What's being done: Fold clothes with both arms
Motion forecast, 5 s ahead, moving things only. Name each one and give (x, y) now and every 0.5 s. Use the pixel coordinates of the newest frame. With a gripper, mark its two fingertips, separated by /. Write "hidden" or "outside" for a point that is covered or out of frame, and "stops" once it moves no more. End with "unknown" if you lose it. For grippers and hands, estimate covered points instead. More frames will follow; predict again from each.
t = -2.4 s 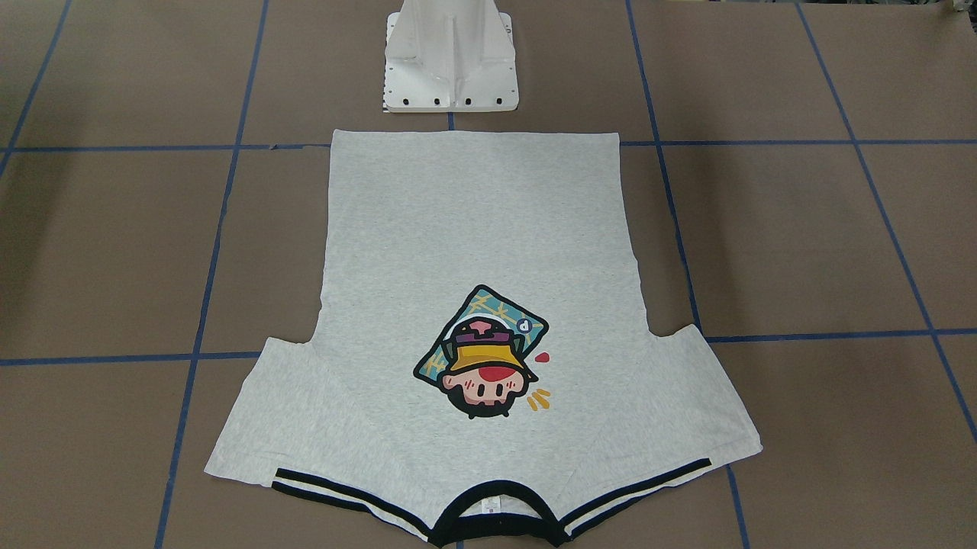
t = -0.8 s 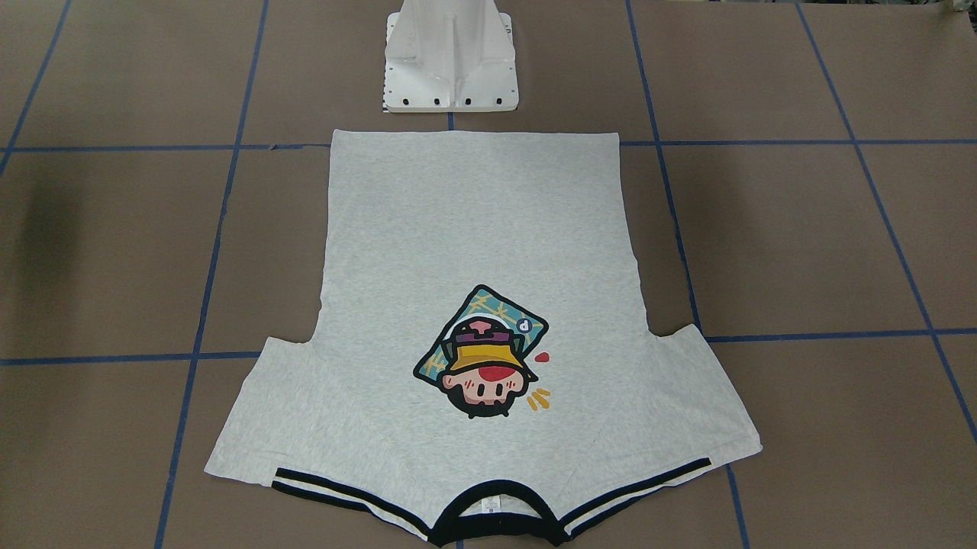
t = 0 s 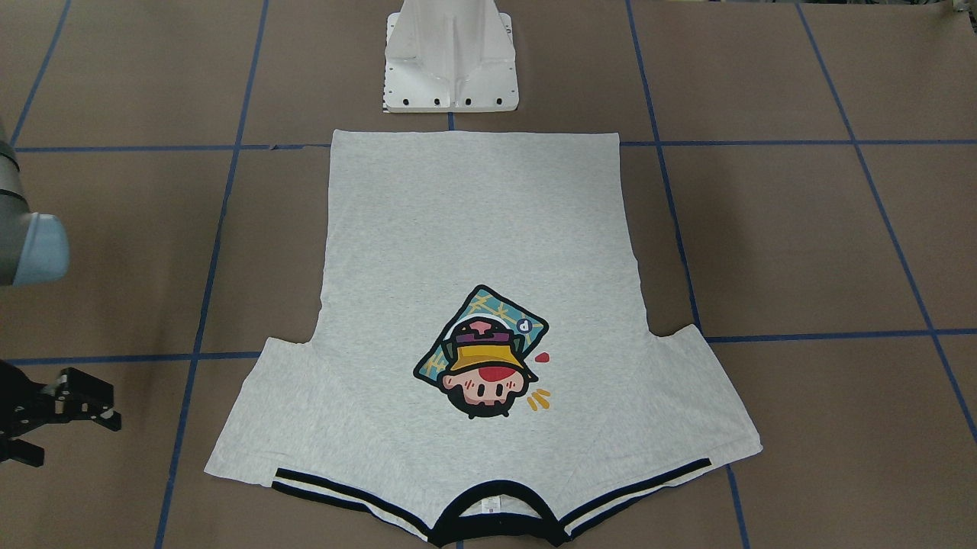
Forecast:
robot's right gripper: (114, 425)/(42, 457) (214, 462)/(148, 489) (258, 455)/(196, 478) (254, 456)/(193, 478) (249, 458)/(195, 476) (241, 462)/(207, 474) (239, 467)/(238, 467) (288, 446)/(287, 447) (374, 441)/(373, 441) (409, 439)/(407, 440) (438, 426)/(396, 438)

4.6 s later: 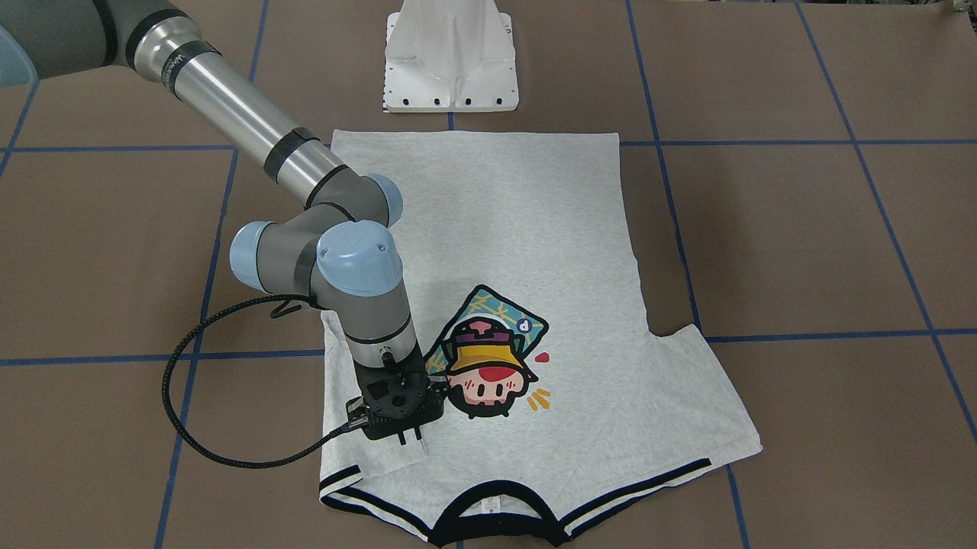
robot's left gripper: outside outside (939, 364)/(875, 345) (848, 435)/(786, 429) (807, 460)/(749, 460) (785, 451)/(733, 453) (780, 450)/(736, 450) (776, 448)/(736, 449) (771, 446)/(733, 447) (763, 447)/(736, 447) (754, 447)/(743, 447)
robot's right gripper: (414, 436)/(407, 439) (445, 422)/(394, 434) (415, 380)/(348, 387) (364, 336)/(298, 335) (355, 314)/(289, 316) (364, 312)/(299, 316) stops

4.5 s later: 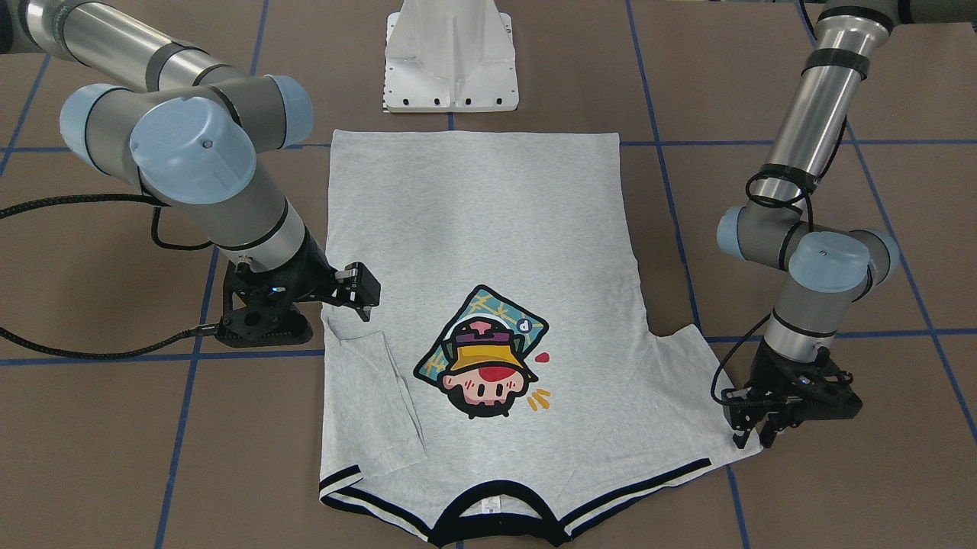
robot's left gripper: (764, 446)/(736, 447) (754, 447)/(743, 447) (739, 445)/(737, 445) (657, 431)/(655, 431) (566, 437)/(564, 437) (562, 448)/(560, 448) (574, 444)/(549, 446) (631, 382)/(578, 380) (670, 297)/(618, 291) (694, 233)/(645, 222) (696, 223)/(647, 212)
robot's right gripper: (366, 315)/(300, 320) (366, 315)/(300, 320) (365, 315)/(300, 320) (364, 315)/(299, 320) (361, 315)/(296, 320) (358, 316)/(293, 321) (357, 316)/(292, 321) (343, 297)/(280, 302) (318, 227)/(261, 233) (354, 158)/(302, 161) (363, 140)/(316, 139)

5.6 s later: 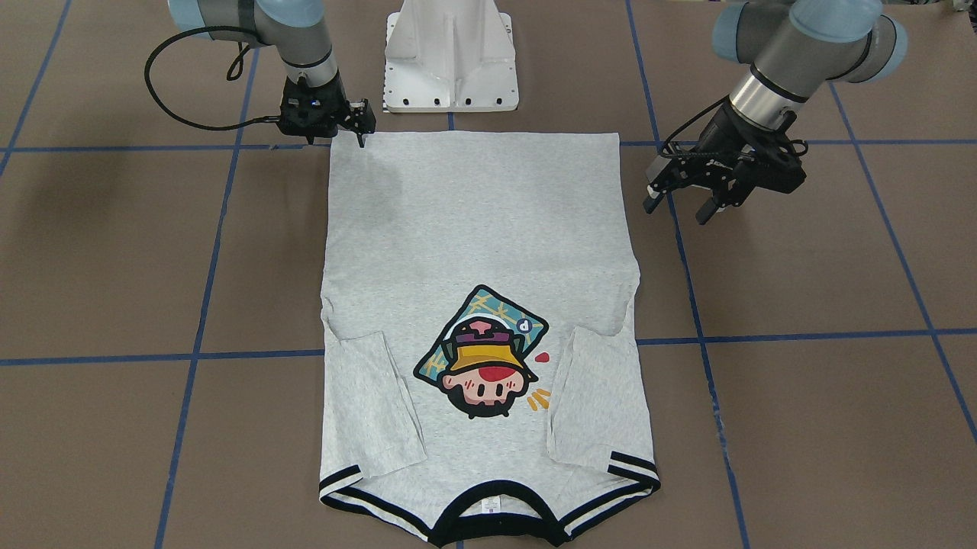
robot's left gripper: (696, 223)/(647, 212) (696, 223)/(647, 212) (697, 224)/(648, 212) (697, 224)/(648, 213) (697, 224)/(648, 213) (698, 224)/(648, 213) (703, 219)/(654, 209) (679, 178)/(635, 174) (632, 150)/(591, 154) (629, 143)/(589, 149) (630, 141)/(591, 147)
robot's right gripper: (361, 145)/(314, 142) (363, 139)/(318, 137) (362, 137)/(323, 135) (359, 138)/(321, 137) (354, 140)/(327, 139) (345, 141)/(336, 140) (347, 135)/(345, 135) stops

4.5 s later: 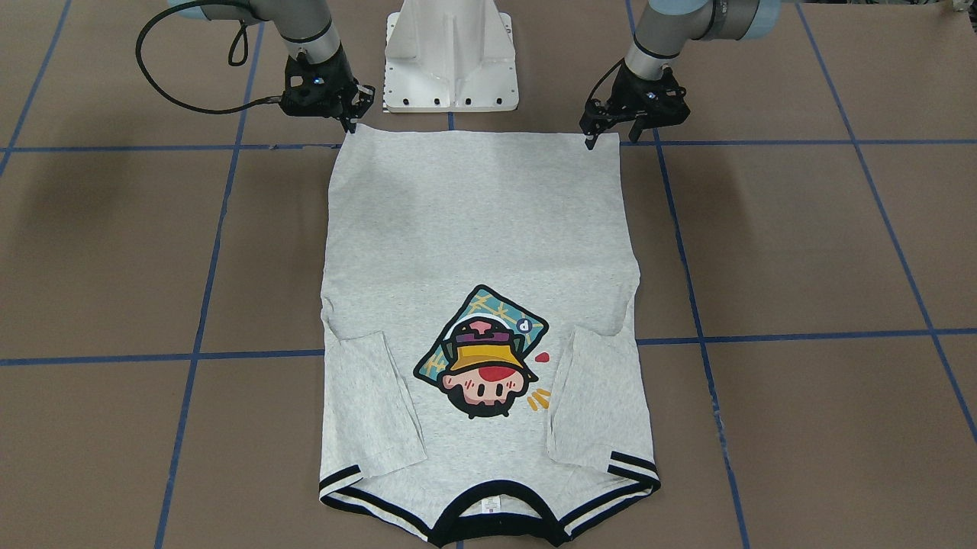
grey cartoon-print T-shirt: (484, 334) (484, 334) (484, 334) (484, 334) (485, 333) (485, 333) (477, 310) (465, 276) (452, 243) (447, 242) (446, 263)
robot's left gripper: (629, 143)/(589, 149) (630, 141)/(591, 147) (626, 140)/(591, 146) (626, 141)/(595, 147) (618, 143)/(597, 147) (597, 141)/(596, 141) (590, 130)/(588, 130) (581, 101)/(579, 101) (567, 48)/(565, 48) (563, 33)/(561, 33) (581, 87)/(580, 87)
robot's right gripper: (352, 131)/(351, 131) (352, 131)/(351, 131) (352, 131)/(351, 131) (352, 131)/(351, 131) (352, 131)/(351, 131) (352, 130)/(351, 130) (336, 113)/(334, 113) (312, 74)/(310, 74) (293, 27)/(291, 27) (284, 62)/(282, 62) (258, 141)/(256, 141)

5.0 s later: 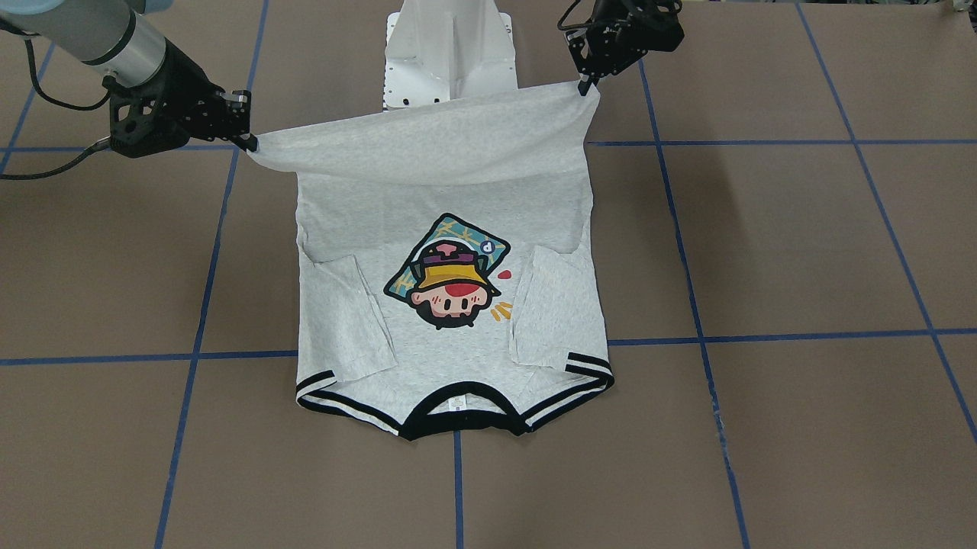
grey cartoon-print T-shirt: (446, 265) (448, 283) (449, 302) (451, 313) (452, 317) (453, 320) stops
robot's left gripper: (584, 94)/(582, 94) (589, 154)/(587, 154) (619, 211)/(617, 211) (623, 245)/(621, 245) (626, 287)/(624, 288) (637, 321)/(635, 321) (650, 345)/(648, 346) (636, 350)/(634, 350) (634, 351)/(623, 353) (656, 342)/(604, 351) (655, 337)/(602, 345)
robot's right gripper: (255, 147)/(254, 147) (256, 200)/(254, 200) (267, 231)/(266, 231) (266, 276)/(265, 276) (255, 331)/(254, 331) (262, 362)/(261, 362) (266, 374)/(264, 374) (272, 373)/(270, 373) (285, 368)/(266, 367) (311, 349)/(256, 349) (346, 278)/(293, 280)

